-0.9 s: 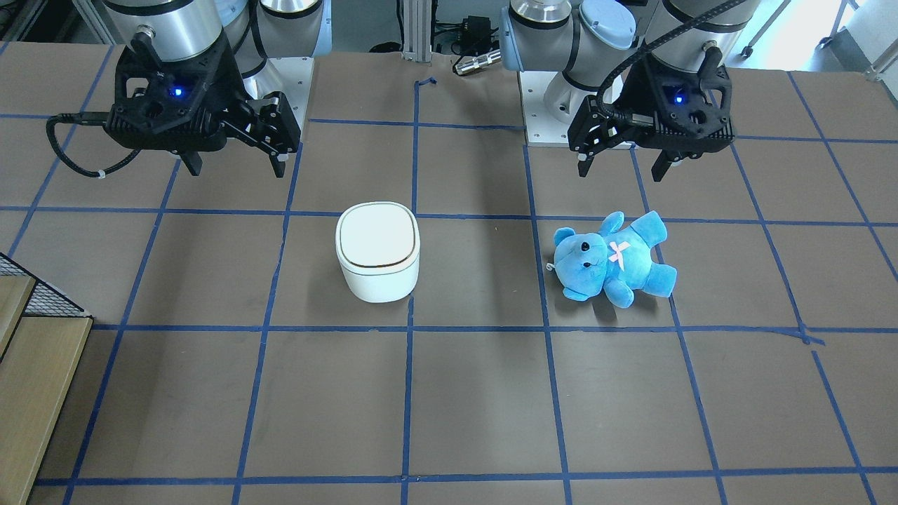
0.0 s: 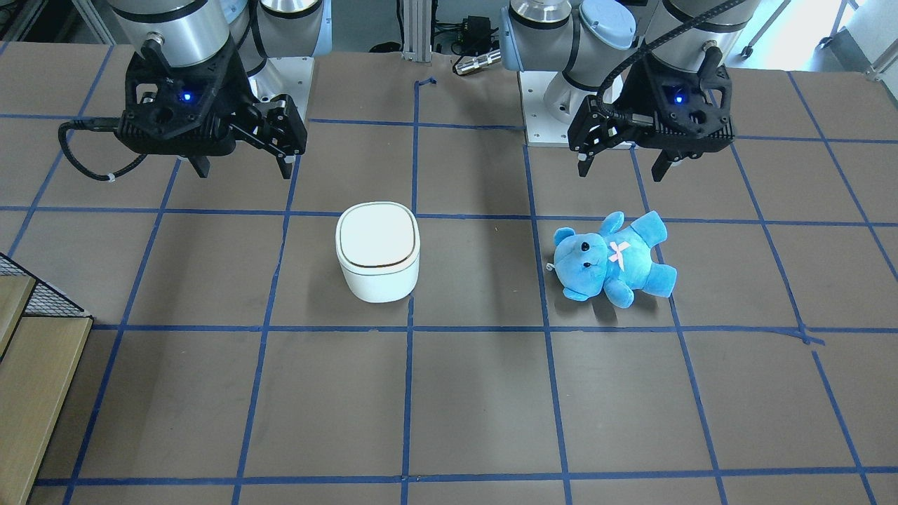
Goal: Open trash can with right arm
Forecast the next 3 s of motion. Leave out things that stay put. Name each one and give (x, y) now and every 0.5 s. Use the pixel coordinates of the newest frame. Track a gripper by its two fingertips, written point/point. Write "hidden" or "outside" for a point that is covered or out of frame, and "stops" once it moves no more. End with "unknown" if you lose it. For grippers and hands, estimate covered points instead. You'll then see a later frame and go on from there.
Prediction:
left gripper: (203, 177)/(288, 178) (276, 203)/(320, 204) (326, 218)/(344, 218) (320, 207)/(349, 207) (314, 196)/(354, 196) (276, 184)/(332, 184) (197, 173)/(275, 173)

